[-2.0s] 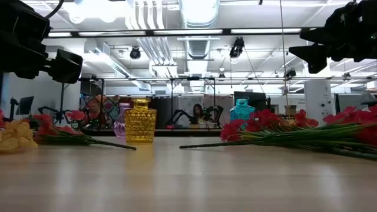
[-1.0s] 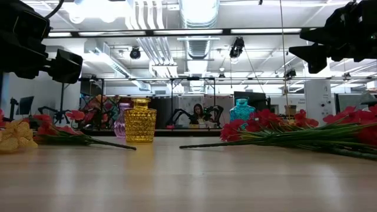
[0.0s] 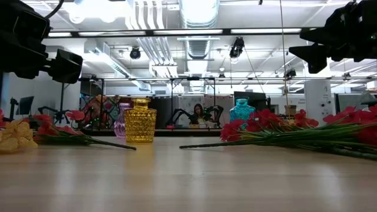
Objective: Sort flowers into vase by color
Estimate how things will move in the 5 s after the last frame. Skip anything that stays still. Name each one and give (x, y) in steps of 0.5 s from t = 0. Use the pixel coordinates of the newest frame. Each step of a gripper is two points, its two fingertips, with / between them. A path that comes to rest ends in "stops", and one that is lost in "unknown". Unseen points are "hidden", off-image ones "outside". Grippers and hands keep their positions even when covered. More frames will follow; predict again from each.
robot's left gripper: (75, 68)/(43, 62) (75, 68)/(43, 61) (86, 65)/(61, 59) outside (93, 11)/outside outside outside outside outside outside outside
robot's right gripper: (297, 44)/(288, 56) (297, 43)/(288, 57) (306, 15)/(292, 32) (291, 6)/(281, 24) (252, 10)/(247, 27) (283, 41)/(285, 57) (279, 43)/(278, 57) (278, 56)/(278, 72) (261, 32)/(262, 53) (246, 56)/(246, 70) (243, 46)/(239, 55)

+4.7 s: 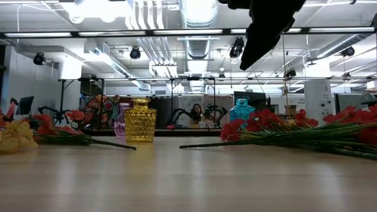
red flower bunch: (282, 134) (282, 134) (282, 134) (282, 134) (282, 135) (276, 136) (265, 135) (265, 135) (261, 136) (258, 132) (264, 105)
red flower bunch: (306, 132) (306, 132) (306, 132) (306, 132) (306, 132) (303, 132) (299, 132) (299, 132) (297, 132) (299, 133) (304, 107)
robot's left gripper: outside (65, 7)/outside (77, 6)/outside (86, 3)/outside stops
robot's right gripper: (246, 62)/(244, 69) (231, 32)/(229, 44) (226, 35)/(239, 49) (275, 99)/(288, 99) (264, 134)/(278, 127) (253, 141)/(265, 136) (239, 125)/(252, 124) (248, 133)/(261, 129) (247, 148)/(256, 144) (253, 139)/(253, 139) (260, 103)/(260, 103)

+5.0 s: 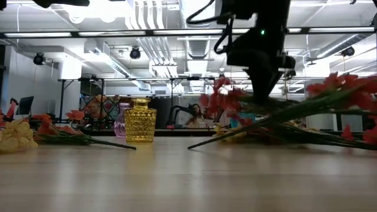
red flower bunch: (264, 105) (270, 70) (268, 42) (237, 29) (211, 16) (206, 7) (204, 7) (201, 15) (201, 22) (201, 24) (202, 21)
red flower bunch: (304, 107) (303, 92) (312, 139) stops
robot's left gripper: (87, 3)/outside (87, 3)/outside (88, 2)/outside (88, 3)/outside outside (92, 1)/outside (91, 10)/outside (92, 10)/outside (87, 9)/outside outside outside
robot's right gripper: (260, 103)/(260, 103) (256, 67)/(257, 67) (258, 37)/(258, 37) (216, 13)/(216, 13) outside outside outside outside (200, 8)/(201, 9) stops

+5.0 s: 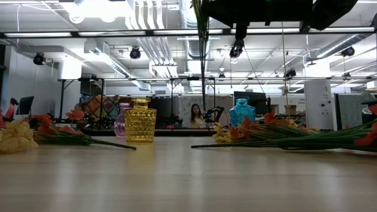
red flower bunch: (202, 21) (203, 5) (180, 6) (161, 4) (158, 12) (156, 18) (155, 24) (154, 31) (154, 31) (150, 45) (150, 47)
robot's left gripper: outside outside outside outside outside outside outside outside (107, 0)/outside stops
robot's right gripper: (202, 9)/(202, 9) outside outside outside outside/(160, 0) (157, 10)/(157, 10) (155, 13)/(156, 14) (154, 20)/(154, 20) (154, 20)/(154, 20) (150, 27)/(151, 28) (150, 29)/(150, 30)

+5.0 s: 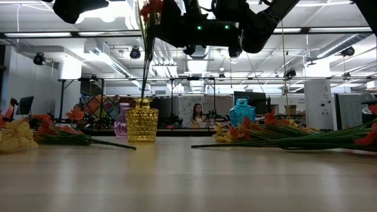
red flower bunch: (150, 47) (140, 58) (132, 69) (125, 64) (123, 62) stops
robot's left gripper: (107, 3)/outside (107, 3)/outside (106, 3)/outside (97, 11)/outside (74, 34)/(56, 7) (57, 39)/(37, 12) (42, 66)/(21, 42) outside outside outside outside
robot's right gripper: (150, 29)/(150, 30) (146, 34)/(151, 38) (147, 44)/(155, 49) (177, 55)/(183, 61) (204, 68)/(210, 74) (273, 94)/(281, 96) (258, 85)/(261, 89) (244, 67)/(245, 72) (223, 41)/(225, 55) (211, 22)/(214, 41) (121, 15)/(138, 35)

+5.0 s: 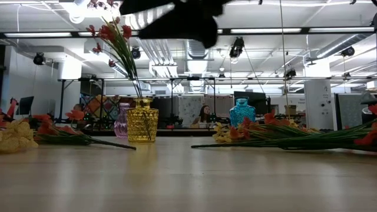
yellow flower bunch: (9, 138) (9, 138) (9, 138) (9, 138) (7, 140) (19, 147) (24, 146) (22, 146) (24, 145) (47, 136) (74, 122)
robot's right gripper: (121, 15)/(138, 35) (25, 28)/(78, 55) outside/(11, 88) outside outside (9, 181)/(50, 156) (34, 157)/(65, 139) outside/(42, 148) (17, 159)/(38, 156) (57, 150)/(61, 149) (128, 82)/(129, 82)

